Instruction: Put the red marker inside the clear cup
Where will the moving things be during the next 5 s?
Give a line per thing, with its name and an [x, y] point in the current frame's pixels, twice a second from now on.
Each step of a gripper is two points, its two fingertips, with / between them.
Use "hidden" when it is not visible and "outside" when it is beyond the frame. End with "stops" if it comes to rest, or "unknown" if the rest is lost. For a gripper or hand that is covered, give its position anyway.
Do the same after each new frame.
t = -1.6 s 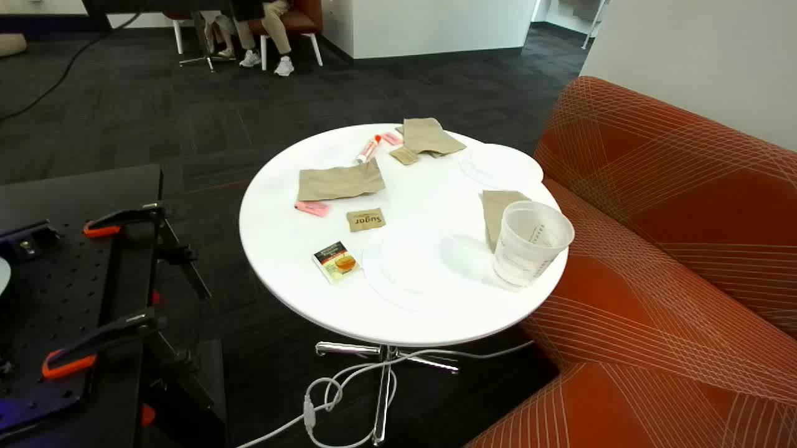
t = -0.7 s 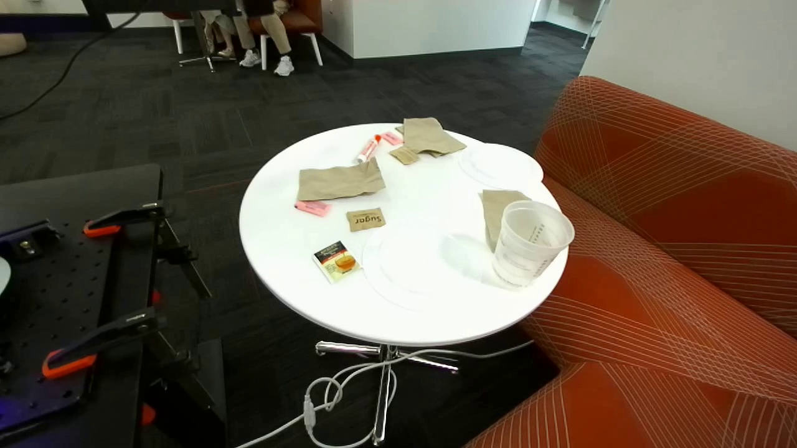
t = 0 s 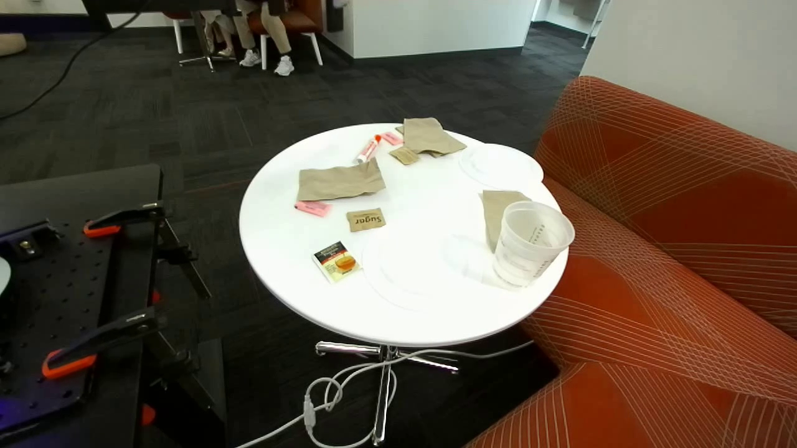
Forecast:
red marker: [370, 148] [370, 148] [370, 148] [370, 148] [370, 148] [371, 149] [372, 149] [373, 146] [376, 116] [391, 57] [406, 16]
gripper: [334, 29]/[280, 14] [384, 74]/[333, 68] [401, 103]/[356, 97] [401, 125]/[360, 118] [402, 136]/[363, 129] [394, 148]/[357, 140] [385, 155]/[360, 149] [377, 152]/[370, 150] [379, 123]/[372, 121] [400, 53]/[391, 52] [413, 24]/[403, 23]

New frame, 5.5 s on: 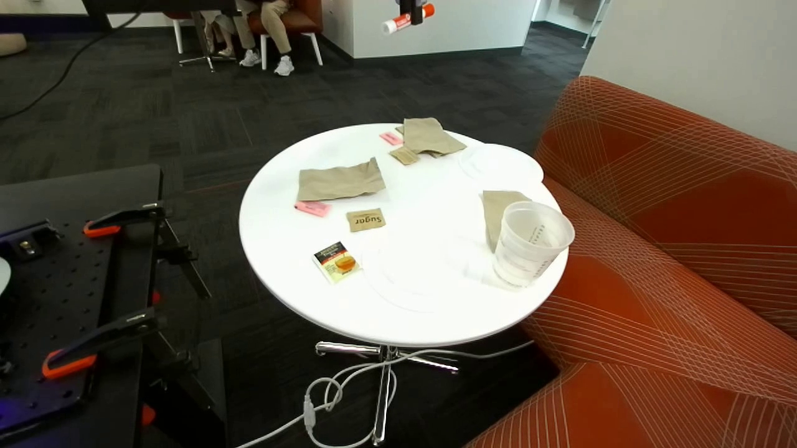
red marker: [408, 17] [433, 16] [458, 15] [481, 14] [487, 25] [493, 36] [502, 47] [533, 64] [556, 86] [552, 121] [546, 147]
gripper: [417, 23]/[408, 22] [432, 7]/[426, 6] [473, 4]/[470, 4] [495, 8]/[496, 10] [489, 37]/[495, 37] [496, 49]/[507, 49] [496, 51]/[507, 51] [544, 48]/[555, 47] [550, 98]/[561, 97] [545, 130]/[557, 128] [537, 158]/[549, 156]

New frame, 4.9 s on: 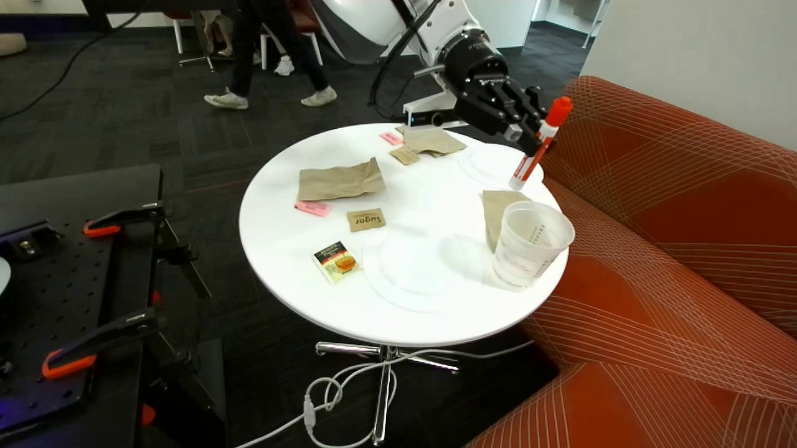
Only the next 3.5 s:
red marker: [540, 143] [560, 159] [570, 170] [557, 195] [533, 232] [518, 256] stops
gripper: [534, 152]/[546, 150] [551, 172]/[564, 169] [565, 177]/[577, 175] [555, 195]/[566, 193] [538, 216]/[552, 214] [528, 204]/[572, 199] [545, 163]/[602, 154] [565, 127]/[627, 116]

